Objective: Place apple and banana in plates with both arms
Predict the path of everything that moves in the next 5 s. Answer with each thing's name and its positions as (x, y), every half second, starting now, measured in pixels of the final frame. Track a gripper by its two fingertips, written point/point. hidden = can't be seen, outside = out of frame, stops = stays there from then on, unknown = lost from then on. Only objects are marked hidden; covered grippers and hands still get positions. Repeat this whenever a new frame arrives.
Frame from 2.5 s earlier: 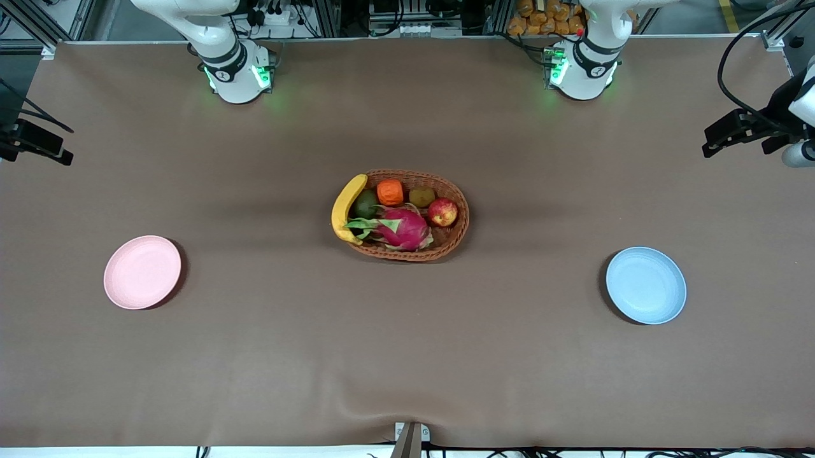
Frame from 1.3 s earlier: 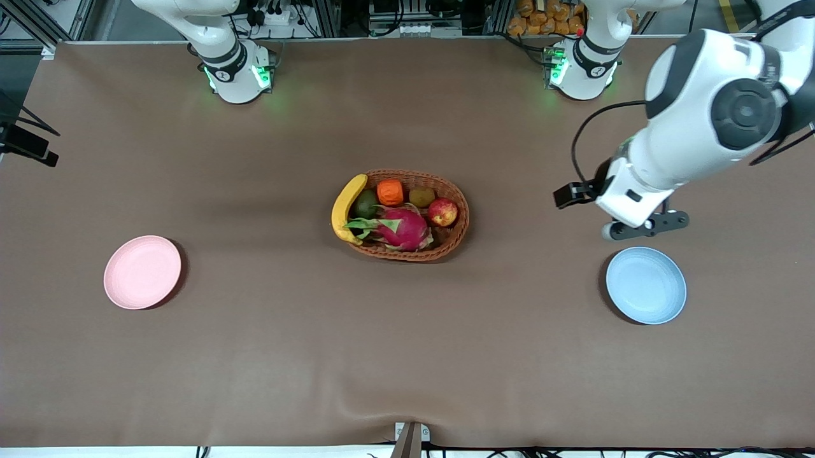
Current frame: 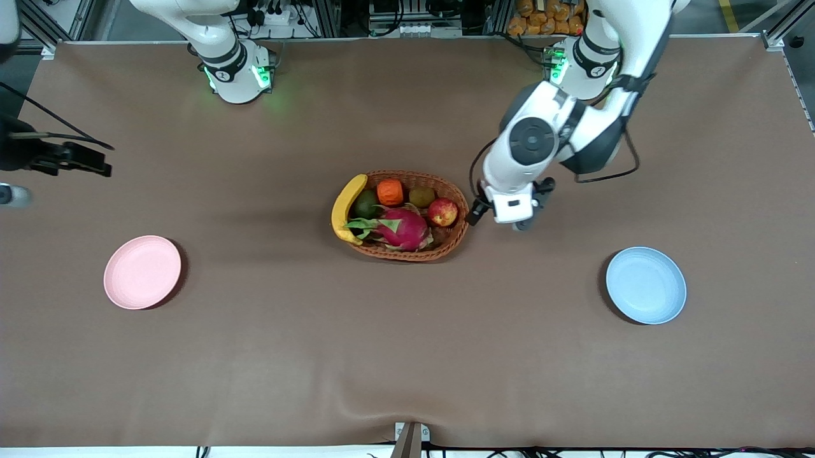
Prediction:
red apple: (442, 212) (442, 212) (442, 212) (442, 212) (443, 220) (494, 224) (572, 234) (630, 255) (643, 278) (639, 283) (639, 288)
robot's left gripper: (474, 216)/(493, 186) (448, 215)/(464, 186) (441, 224)/(453, 195) (439, 221)/(448, 200) (440, 227)/(448, 207) (479, 224)/(489, 202) (572, 241)/(590, 223) (628, 261)/(648, 248) (637, 282)/(658, 274) (635, 286)/(658, 278) (654, 286)/(688, 274)
robot's right gripper: (59, 170)/(108, 171) (84, 150)/(131, 149) (100, 160)/(145, 158) (136, 180)/(178, 175) (208, 190)/(246, 179) (268, 197)/(304, 183) (310, 195)/(346, 188) (318, 196)/(352, 195) (325, 199)/(359, 199) (327, 200)/(358, 201) (339, 203)/(353, 204)

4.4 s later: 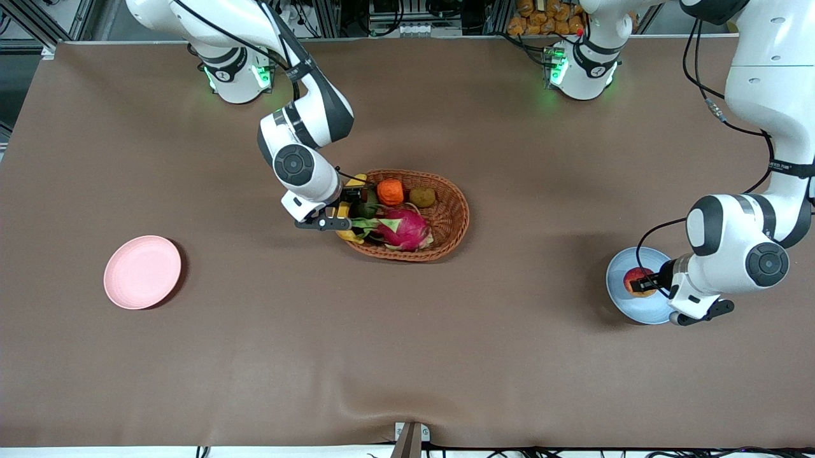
yellow banana: (345, 209) (349, 206) (347, 207) (298, 208) (247, 209) (192, 222) (137, 237) (125, 254) (133, 263) stops
robot's left gripper: (635, 285)/(656, 278) (651, 289)/(684, 277) (665, 267)/(703, 255) (678, 257)/(720, 244) (721, 227)/(769, 212) (724, 208)/(775, 197) (734, 194)/(788, 185) (734, 188)/(788, 180) (724, 184)/(779, 177) (727, 159)/(783, 151) (719, 148)/(773, 141)
robot's right gripper: (326, 199)/(358, 200) (339, 203)/(353, 204) (339, 205)/(353, 206) (315, 210)/(330, 212) (241, 200)/(258, 204) (152, 231)/(169, 233) (112, 240)/(128, 240) (117, 252)/(132, 253) (126, 260)/(140, 260) (111, 267)/(140, 266) (59, 265)/(99, 259)

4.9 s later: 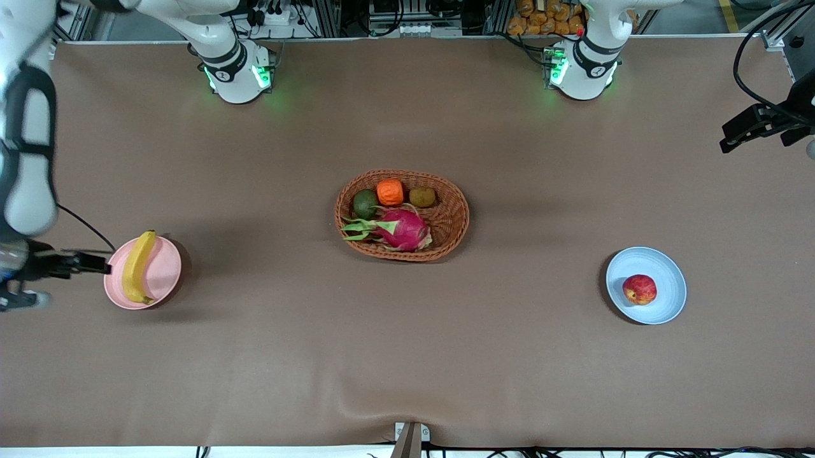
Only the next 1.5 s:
robot's left gripper: (723, 149)/(778, 142) (696, 144)/(751, 140) (702, 135)/(758, 130) (698, 132)/(752, 128)
robot's right gripper: (69, 274)/(107, 269) (50, 225)/(91, 219) (39, 154)/(88, 151) (32, 142)/(86, 140)

